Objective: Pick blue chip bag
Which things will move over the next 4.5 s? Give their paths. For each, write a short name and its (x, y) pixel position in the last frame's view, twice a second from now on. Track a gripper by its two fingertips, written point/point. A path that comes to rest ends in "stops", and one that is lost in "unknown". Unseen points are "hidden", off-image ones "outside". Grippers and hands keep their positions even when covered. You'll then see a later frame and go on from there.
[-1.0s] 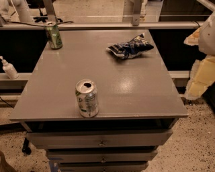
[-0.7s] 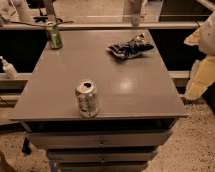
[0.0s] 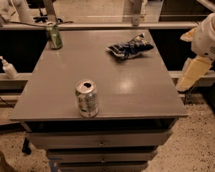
blue chip bag: (130, 48) (130, 48) (130, 48) (130, 48) (130, 48) (127, 46) (126, 45) (126, 45) (126, 43) (125, 39)
robot gripper with yellow fingers: (179, 89)/(181, 38) (167, 77)/(171, 32) (155, 68)/(163, 31) (146, 60)/(156, 31) (138, 53)/(149, 30) (139, 48)/(143, 40) (140, 43)/(141, 41) (139, 40)/(141, 38) (140, 37)/(141, 34) (140, 33)/(141, 31)

